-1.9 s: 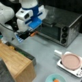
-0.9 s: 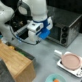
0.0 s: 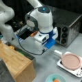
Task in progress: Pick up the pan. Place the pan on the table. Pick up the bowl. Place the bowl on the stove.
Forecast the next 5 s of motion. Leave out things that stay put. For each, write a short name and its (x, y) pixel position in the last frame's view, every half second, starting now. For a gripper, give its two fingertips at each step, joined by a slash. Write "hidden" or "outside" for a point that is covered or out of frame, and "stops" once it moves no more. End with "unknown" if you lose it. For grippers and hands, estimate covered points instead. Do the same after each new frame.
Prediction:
pink pan with white handle: (70, 61) (70, 61) (70, 61) (70, 61) (70, 61) (70, 61) (70, 61) (70, 61) (70, 61) (67, 58) (65, 54)
gripper: (45, 51)/(52, 45) (49, 55)/(57, 49) (53, 57)/(61, 51) (55, 56)/(62, 51) (57, 57)/(64, 51) (57, 58)/(63, 52) (57, 58)/(63, 52) (57, 58)/(62, 52) (59, 56)/(60, 54) (58, 54)/(60, 53) (55, 47)/(56, 46)

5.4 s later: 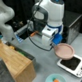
pink pan with white handle: (63, 51) (57, 49) (51, 47) (49, 50) (49, 54) (49, 56) (49, 57) (49, 58) (49, 58) stops
gripper: (52, 45)/(53, 43) (47, 43)/(48, 41) (41, 41)/(42, 40) (39, 45)/(41, 44) (39, 50)/(41, 48) (40, 51)/(41, 49) (40, 52)/(42, 51) (40, 53)/(42, 51) (40, 53)/(43, 50) (38, 54)/(45, 49) (38, 50)/(44, 44)

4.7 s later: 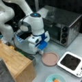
gripper: (38, 53)/(45, 47) (38, 49)/(44, 43) (41, 46)/(47, 40) (41, 45)/(48, 38) (40, 50)/(47, 43) (41, 58)/(49, 50) (43, 71)/(51, 61) (45, 81)/(53, 70) outside/(54, 74) outside/(55, 79) outside

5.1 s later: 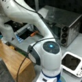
teal bowl with toy carrot: (56, 81) (56, 81) (56, 81) (56, 81) (57, 81) (58, 81) (58, 81) (59, 81) (61, 76) (64, 71) (66, 67)
gripper: outside outside outside outside outside outside outside outside outside (55, 80)/(55, 79) (60, 70)/(61, 69)

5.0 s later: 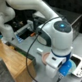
teal bowl with toy carrot: (66, 67) (68, 65) (71, 62) (72, 61) (73, 61) (73, 61) stops
gripper: (60, 70)/(61, 69) (62, 67)/(63, 67) (65, 65)/(65, 64) (67, 63)/(67, 63) (67, 63)/(67, 63) (67, 63)/(68, 63) (63, 65)/(70, 59) (57, 62)/(66, 56) (55, 56)/(63, 50) (50, 50)/(58, 44) (45, 47)/(52, 41)

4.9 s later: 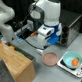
gripper: (46, 48)/(53, 42) (40, 43)/(47, 38) (37, 45)/(44, 39) (35, 50)/(42, 44) (35, 53)/(42, 47) (36, 54)/(43, 49) (37, 55)/(44, 49) (38, 55)/(44, 50) (38, 55)/(44, 50) (39, 54)/(43, 51) (41, 54)/(42, 52)

